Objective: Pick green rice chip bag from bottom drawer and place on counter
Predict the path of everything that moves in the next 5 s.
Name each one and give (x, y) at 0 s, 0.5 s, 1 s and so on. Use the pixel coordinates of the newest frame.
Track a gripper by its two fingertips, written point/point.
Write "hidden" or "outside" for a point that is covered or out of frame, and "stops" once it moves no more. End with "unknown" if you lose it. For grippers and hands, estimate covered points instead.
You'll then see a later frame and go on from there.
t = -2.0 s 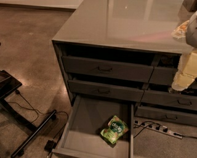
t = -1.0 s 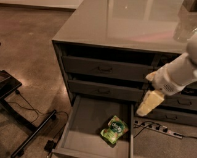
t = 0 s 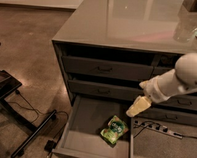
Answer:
robot gripper with yellow fingers: (128, 114)/(140, 85) (119, 121)/(132, 102) (117, 117)/(127, 110) (116, 117)/(126, 111) (110, 121)/(118, 118) (101, 129)/(111, 128) (97, 130)/(108, 130) (100, 125)/(112, 129) (103, 121)/(115, 127) (105, 118)/(118, 127) (106, 121)/(120, 129)

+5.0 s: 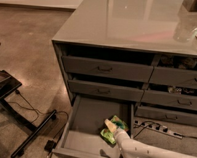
robot gripper with yellow fingers: (106, 121)/(120, 129) (109, 121)/(122, 128) (110, 120)/(123, 128) (109, 119)/(123, 127) (108, 119)/(122, 127) (107, 121)/(122, 128) (106, 122)/(121, 130) (107, 124)/(122, 132) (108, 127)/(122, 135) (110, 127)/(121, 134) (112, 127)/(119, 132)

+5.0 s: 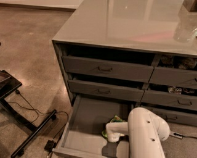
green rice chip bag: (115, 129) (116, 128) (116, 125) (117, 129) (118, 132) (118, 131) (120, 130) (118, 129) (118, 132) (114, 129) (104, 122)
robot gripper with yellow fingers: (112, 127)/(119, 132) (113, 127)/(118, 130) (113, 124)/(118, 127) (112, 127)/(118, 129) (112, 129)/(119, 131) (112, 128)/(119, 131) (114, 127)/(120, 129) (112, 128)/(119, 128) (111, 131)/(118, 131) (107, 128)/(115, 127) (98, 123)/(105, 120)

